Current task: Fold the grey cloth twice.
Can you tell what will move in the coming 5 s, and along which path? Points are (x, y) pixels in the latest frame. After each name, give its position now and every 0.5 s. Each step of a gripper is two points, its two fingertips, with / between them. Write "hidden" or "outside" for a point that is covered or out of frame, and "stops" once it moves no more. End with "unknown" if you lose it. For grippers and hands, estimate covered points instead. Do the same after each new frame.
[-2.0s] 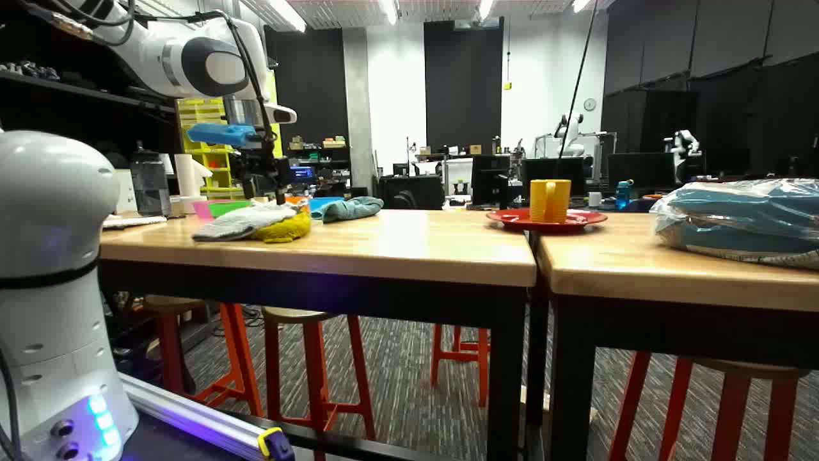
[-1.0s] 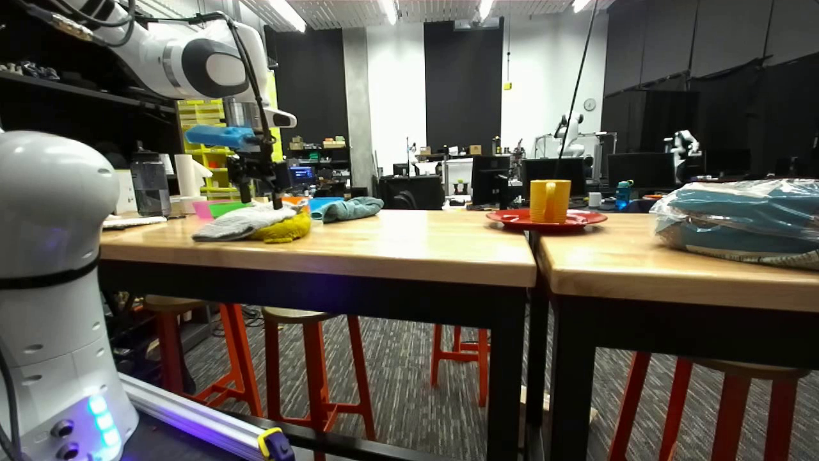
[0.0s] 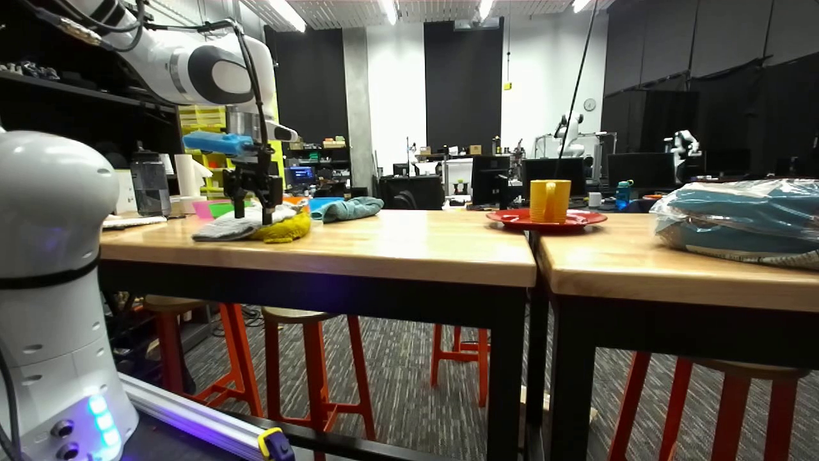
grey cloth: (244, 224) (245, 224) (247, 222) (264, 214) (284, 211) (310, 215) (333, 217) (348, 219) stops
gripper: (267, 226)/(241, 219) (258, 230)/(249, 228) (258, 220)/(256, 220) (275, 196)/(273, 196) (308, 187)/(307, 187) (346, 191)/(345, 192) (377, 198)/(375, 198) (396, 196)/(395, 196) (409, 190)/(392, 193) (405, 176)/(375, 181) (372, 164)/(345, 169)

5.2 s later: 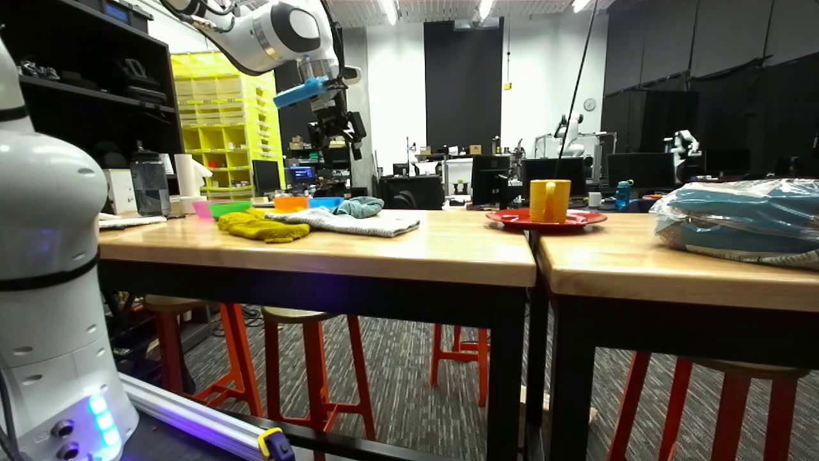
gripper: (358, 162)/(331, 167) (325, 161)/(299, 169) (304, 163)/(277, 175) (298, 164)/(271, 176) (298, 165)/(271, 176) (298, 168)/(271, 180) (300, 179)/(274, 190) (304, 191)/(278, 201) (307, 194)/(277, 202) (307, 196)/(275, 202) (303, 203)/(271, 208)

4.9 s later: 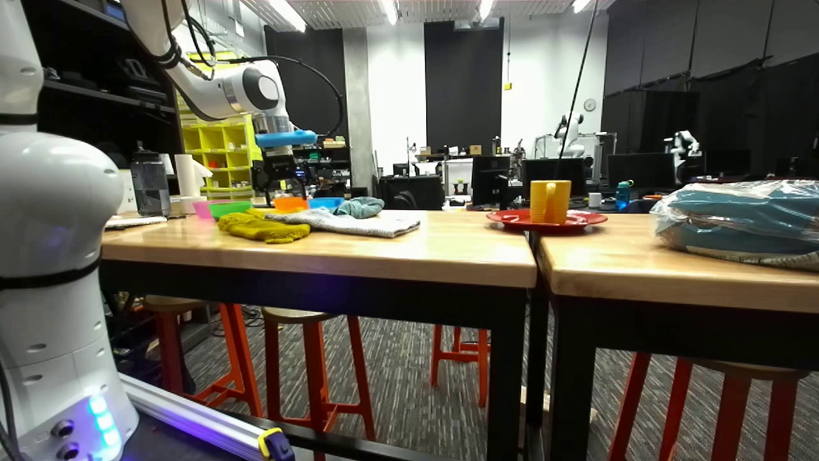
gripper: (303, 202)/(271, 207) (303, 208)/(272, 213) (305, 216)/(274, 220) (298, 221)/(285, 223) (291, 219)/(288, 219) (291, 208)/(288, 208) (292, 204)/(290, 204) (293, 204)/(288, 204) (293, 202)/(291, 202) (304, 197)/(302, 197) (327, 191)/(326, 191)

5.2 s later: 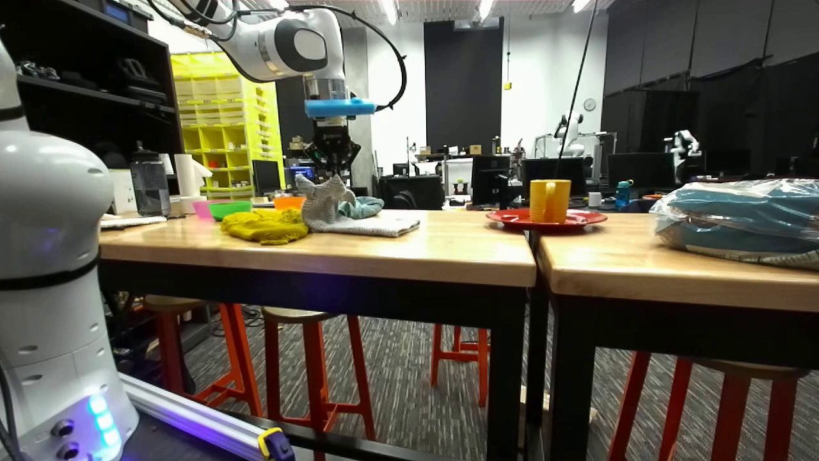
grey cloth: (348, 213) (356, 213) (363, 214) (369, 215) (370, 220) stops
gripper: (338, 188)/(336, 189) (361, 183)/(359, 183) (378, 176)/(376, 176) (389, 174)/(374, 177) (391, 164)/(358, 171) (371, 165)/(335, 172) (351, 174)/(318, 182) (340, 185)/(312, 195) (343, 195)/(317, 206) (346, 202)/(321, 213) (352, 208)/(327, 218)

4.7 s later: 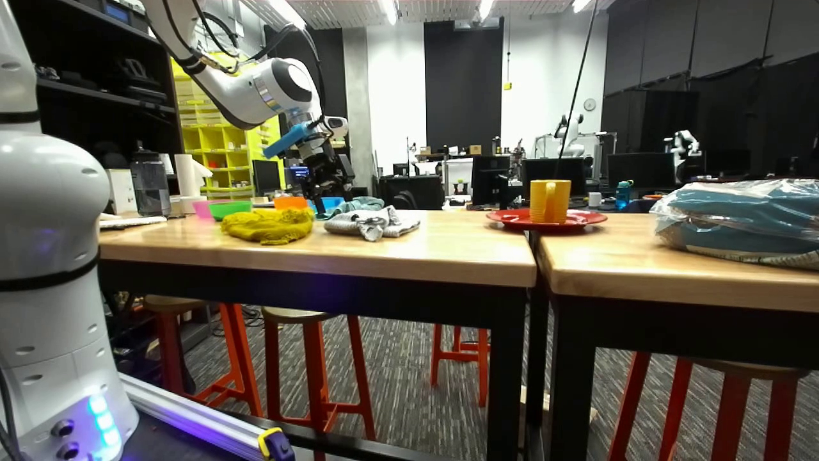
grey cloth: (371, 223) (371, 223) (370, 224) (362, 224) (353, 222) (352, 219) (357, 217) (377, 218) (395, 218) (404, 218) (409, 220)
gripper: (349, 203)/(324, 214) (351, 210)/(327, 221) (345, 221)/(334, 226) (339, 223)/(337, 224) (320, 212)/(319, 212) (324, 199)/(322, 199) (351, 199)/(350, 199) (372, 196)/(370, 196) (390, 196)/(388, 196) (406, 199)/(405, 199) (415, 209)/(414, 209)

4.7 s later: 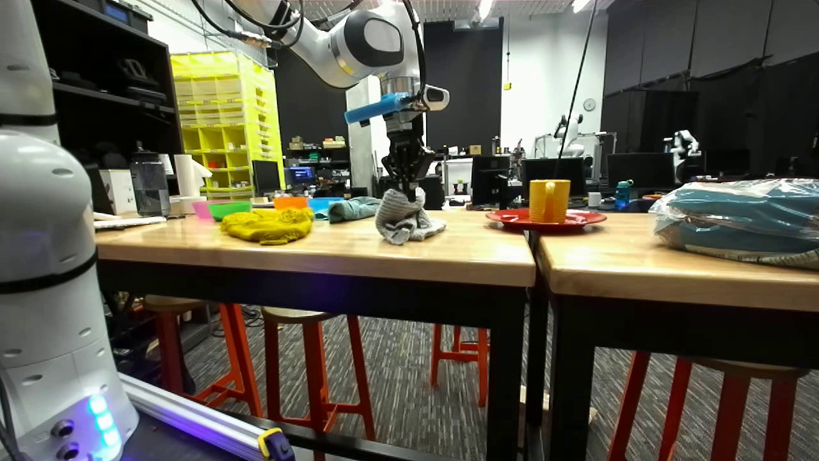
gripper: (411, 203)/(409, 203) (419, 215)/(417, 215) (430, 225)/(423, 225) (448, 226)/(425, 227) (462, 214)/(432, 215) (463, 197)/(432, 199) (447, 181)/(416, 180) (420, 186)/(398, 183) (402, 194)/(393, 190) (399, 203)/(396, 198) (402, 214)/(402, 209)

